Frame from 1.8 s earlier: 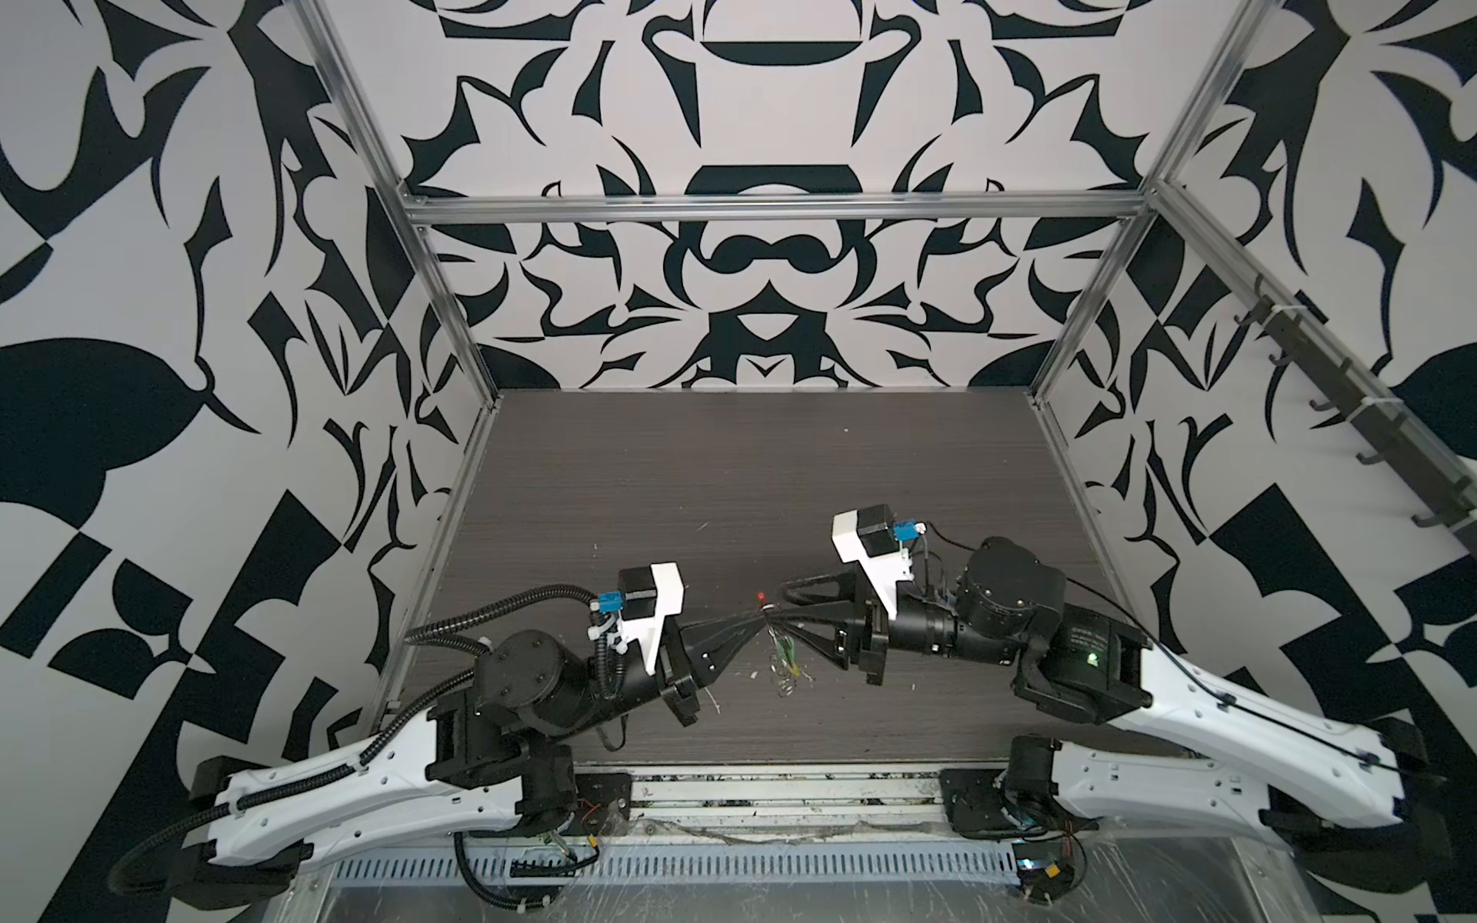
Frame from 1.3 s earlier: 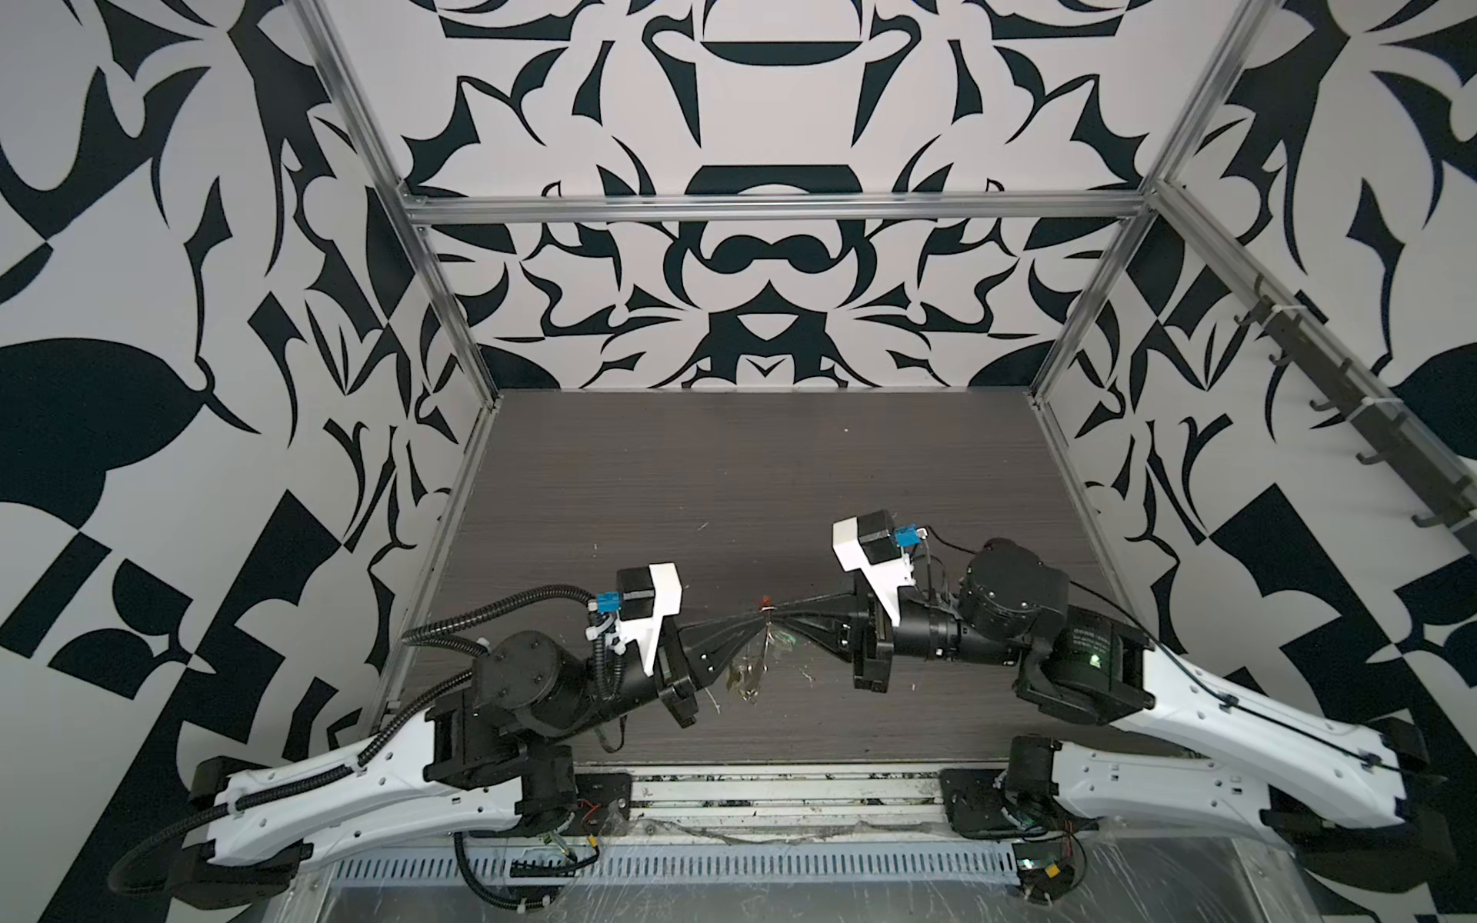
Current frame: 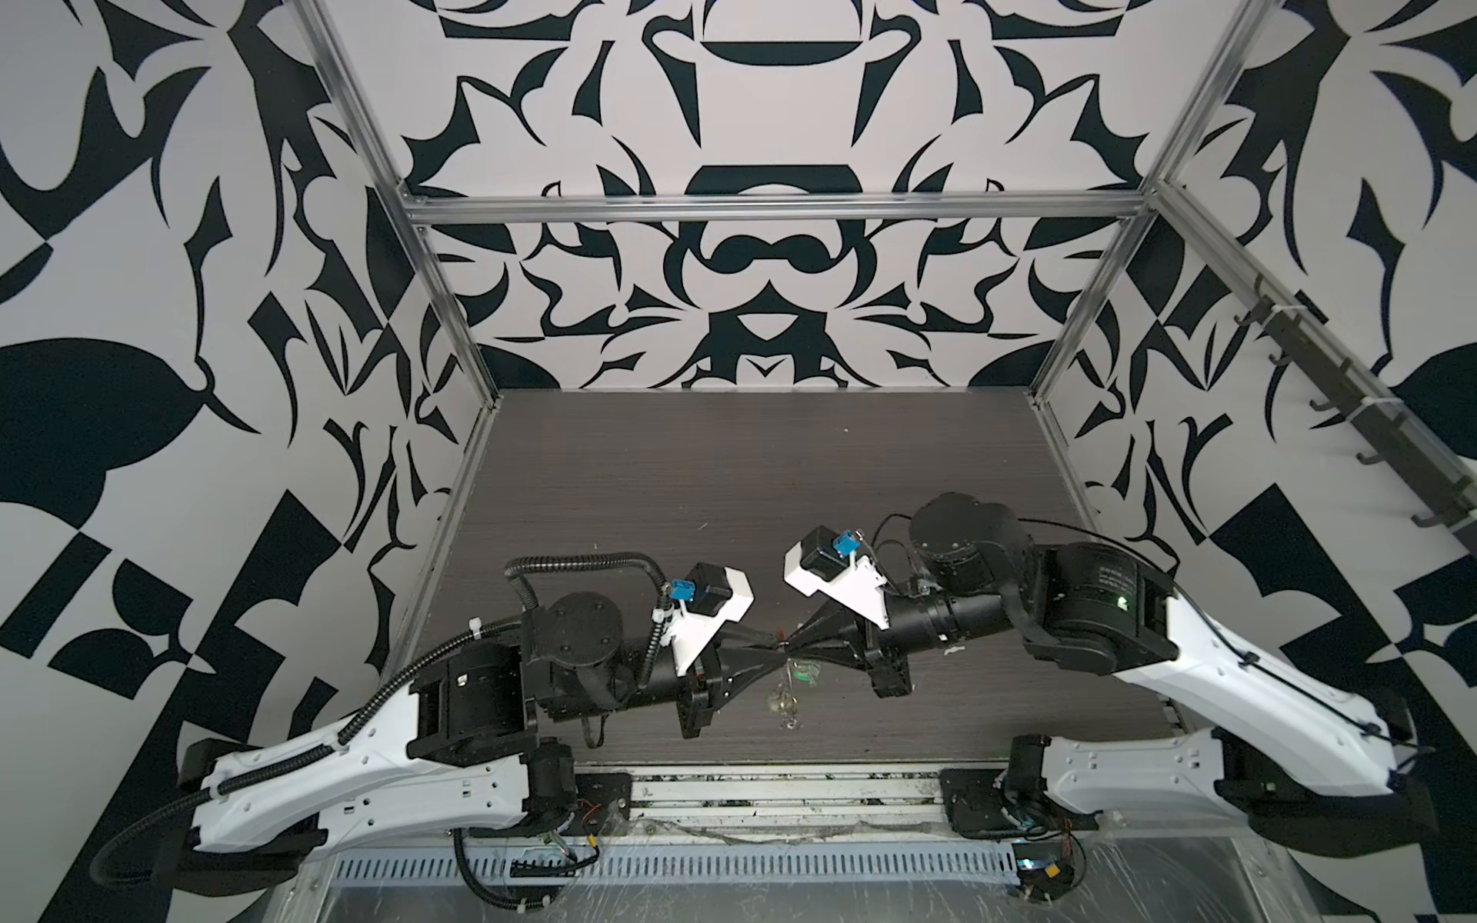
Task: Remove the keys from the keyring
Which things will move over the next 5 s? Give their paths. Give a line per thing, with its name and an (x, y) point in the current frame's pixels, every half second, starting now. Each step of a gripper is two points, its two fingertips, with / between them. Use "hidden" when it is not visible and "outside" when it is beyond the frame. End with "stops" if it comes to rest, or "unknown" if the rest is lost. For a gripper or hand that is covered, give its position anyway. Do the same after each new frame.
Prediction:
large metal keyring with red grip: (789, 681) (796, 678) (768, 642) (765, 634) (762, 633) (743, 635) (759, 662) (771, 668) (771, 661) (766, 653) (777, 665)
green-capped key: (803, 671) (805, 674) (793, 641) (786, 631) (776, 628) (755, 641) (764, 655) (774, 657) stops
yellow-capped key: (785, 701) (810, 692) (757, 664) (760, 660) (763, 661) (736, 669) (755, 685) (773, 697) (772, 690) (758, 675) (772, 685)
robot's left gripper: (779, 642)/(784, 655) (786, 651)/(786, 651) (765, 619)/(765, 619) (763, 608)/(763, 608) (762, 604)/(762, 604) (760, 602)/(761, 602) (757, 612)/(757, 612) (764, 624)/(764, 624) (766, 626)/(766, 626) (762, 620)/(765, 627) (748, 603)/(759, 626)
robot's right gripper: (788, 648)/(788, 648) (791, 648)/(791, 648) (813, 648)/(818, 606) (779, 638)/(787, 599) (779, 616)/(779, 616) (751, 625)/(751, 624) (764, 642)/(767, 621) (796, 631)/(799, 596) (771, 622)/(771, 618) (776, 621)/(776, 621) (784, 623)/(784, 623)

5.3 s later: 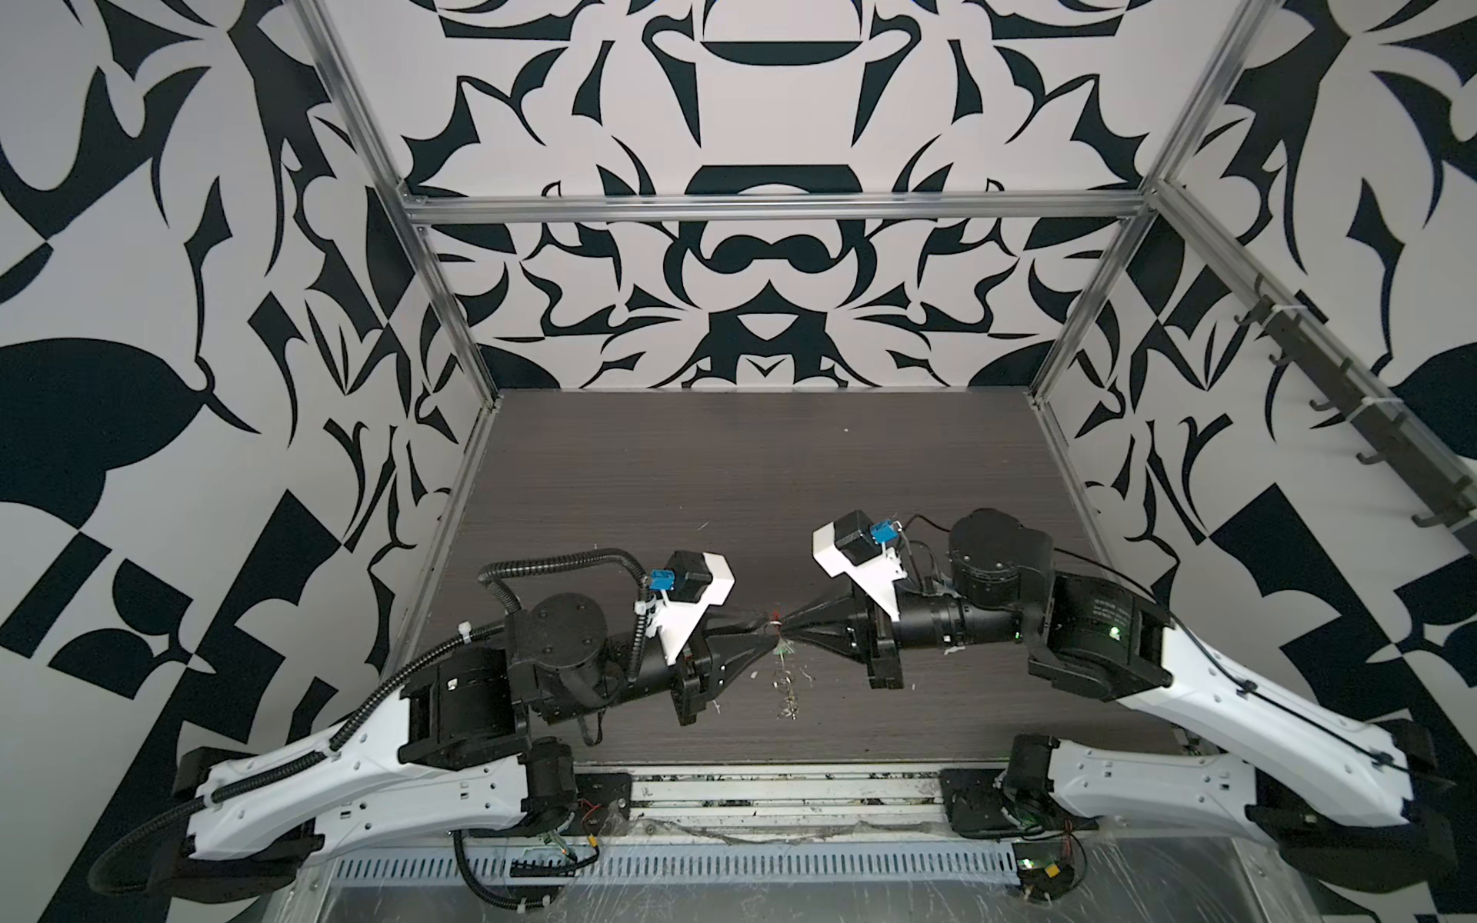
large metal keyring with red grip: (782, 669) (771, 665) (773, 665) (772, 658) (771, 652) (771, 649) (775, 650) (752, 651) (780, 625) (761, 616) (741, 608)
green-capped key: (785, 648) (778, 648) (782, 648) (777, 644) (772, 640) (771, 639) (767, 639) (773, 632) (778, 621) (799, 618) (820, 615)
yellow-capped key: (780, 688) (766, 683) (766, 683) (764, 679) (762, 674) (762, 670) (768, 671) hidden (766, 632) (742, 608) (718, 584)
robot's left gripper: (765, 618)/(775, 637) (769, 622)/(773, 631) (775, 629)/(775, 629) (775, 620)/(775, 620) (764, 619)/(764, 619) (766, 617)/(766, 617) (769, 617)/(769, 617) (769, 606)/(769, 606) (745, 589)/(745, 589) (732, 585)/(732, 585) (729, 586)/(729, 586)
robot's right gripper: (782, 627)/(782, 627) (780, 627)/(780, 627) (781, 629)/(781, 629) (783, 625)/(784, 615) (801, 640)/(806, 604) (780, 649)/(786, 612) (770, 640)/(772, 624) (748, 630)/(749, 629) (776, 629)/(776, 628) (838, 602)/(838, 602) (829, 605)/(830, 604)

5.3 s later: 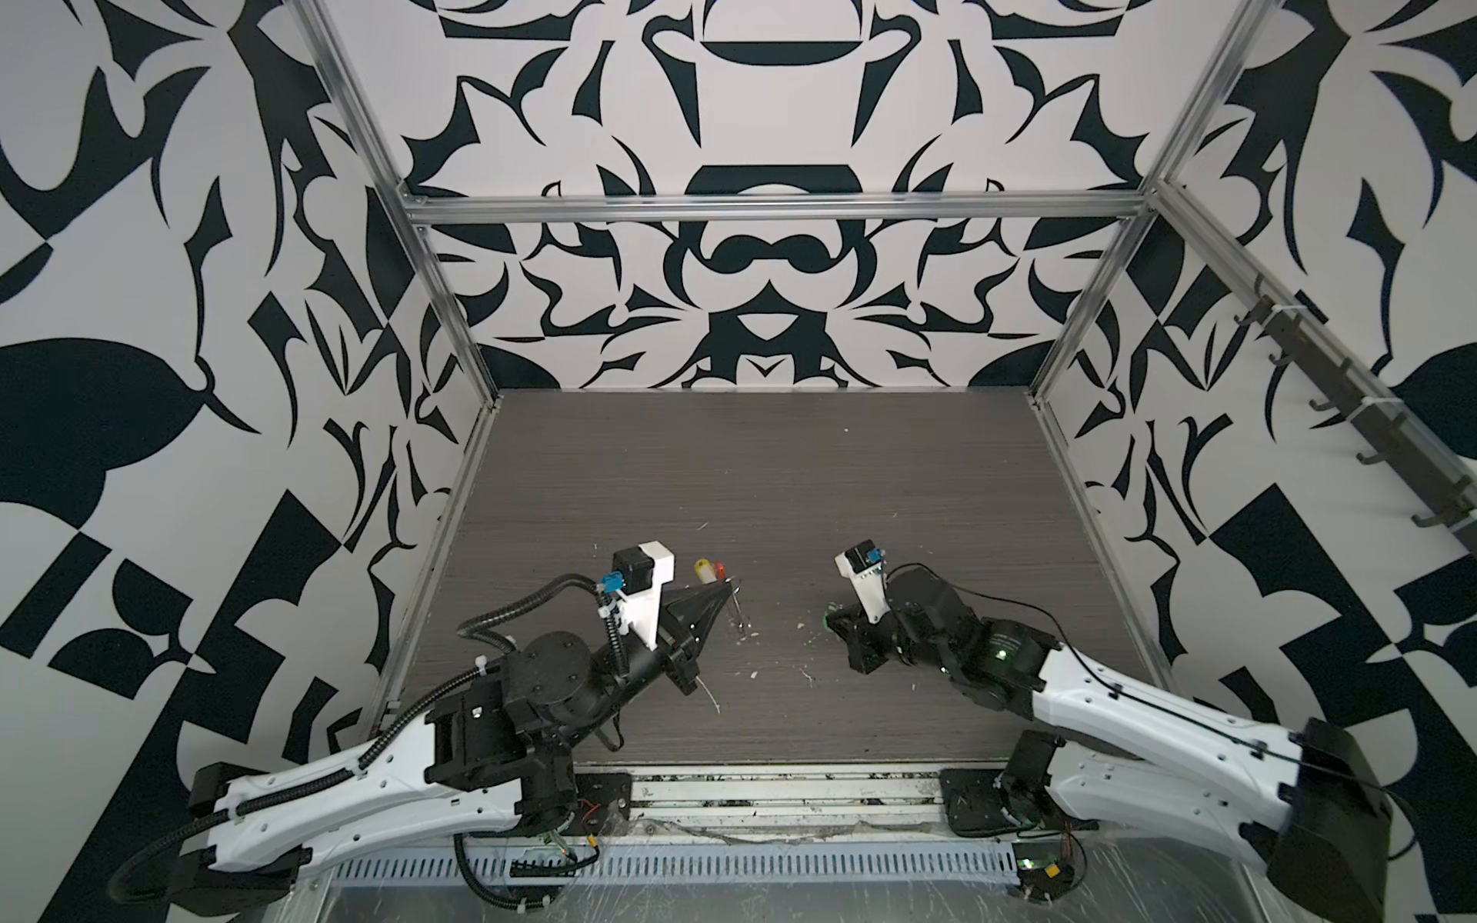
large metal keyring with red grip: (729, 602) (748, 639) hidden (750, 577) stops
green-capped key: (833, 614) hidden hidden (845, 648) stops
yellow-capped key: (704, 570) (743, 711) hidden hidden (727, 528) stops
robot's left gripper: (728, 585)/(728, 585) (731, 597)/(731, 597) (727, 594)/(727, 594) (750, 603)/(770, 603) (698, 543)/(746, 549) (544, 517)/(608, 491) (506, 537)/(563, 513) stops
robot's right gripper: (829, 619)/(830, 618) (824, 646)/(839, 641) (830, 618)/(864, 608) (842, 614)/(888, 601) (868, 596)/(921, 585) (914, 559)/(976, 561) (923, 555)/(987, 561) (920, 553)/(988, 558) (926, 541)/(996, 542) (964, 537)/(1028, 547) (938, 537)/(995, 539)

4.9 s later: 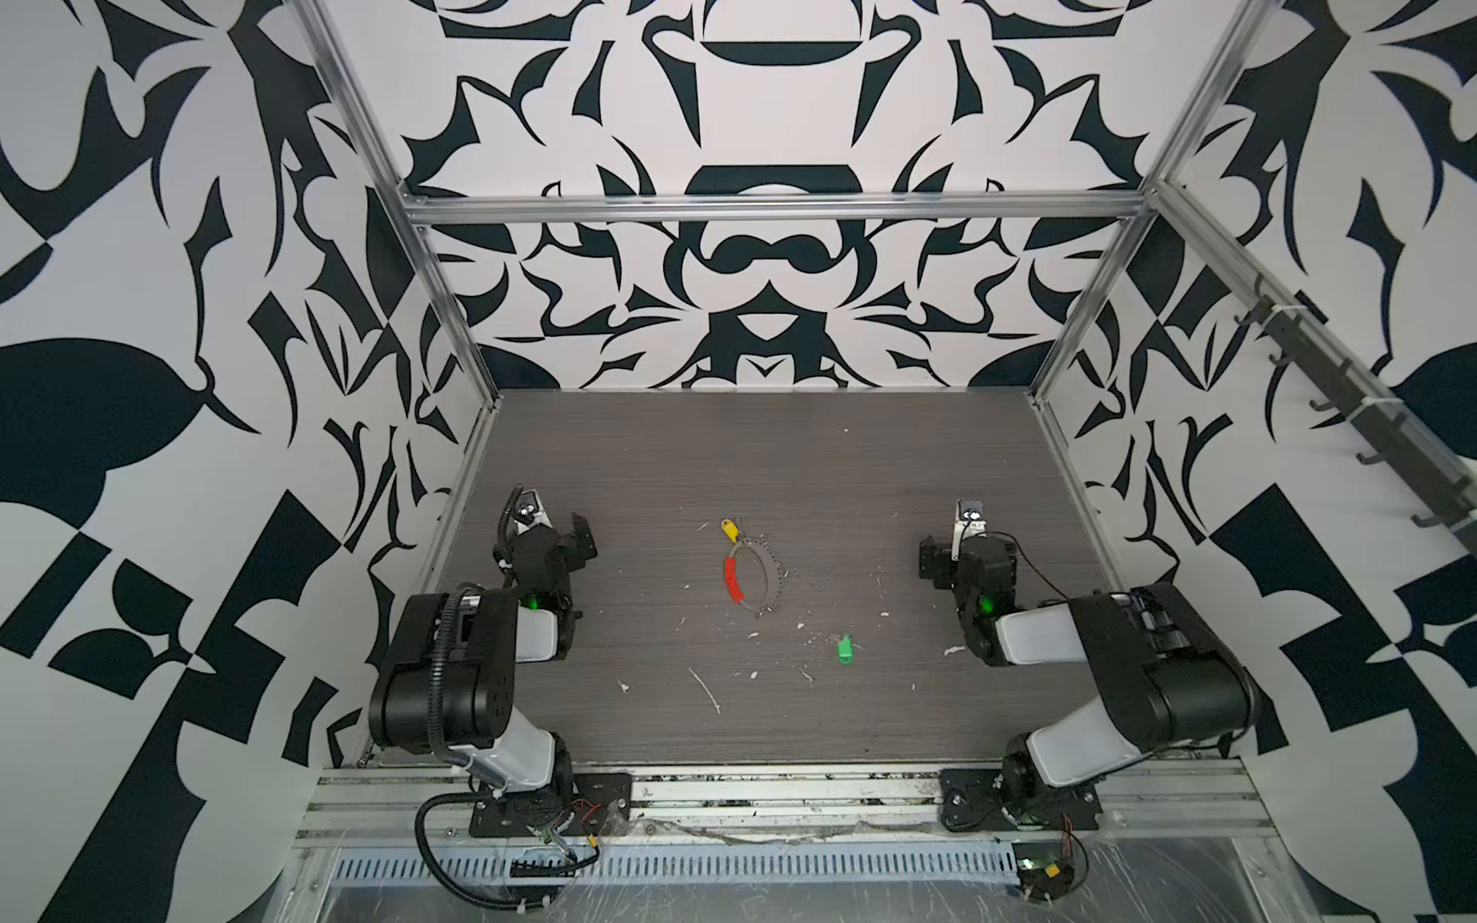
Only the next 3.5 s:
robot's right gripper: (935, 537)/(993, 539) (942, 532)/(999, 536) (944, 530)/(1002, 536) (945, 529)/(1003, 535) (945, 529)/(1003, 534) (942, 490)/(1004, 492) (929, 548)/(987, 546) (930, 533)/(986, 532)

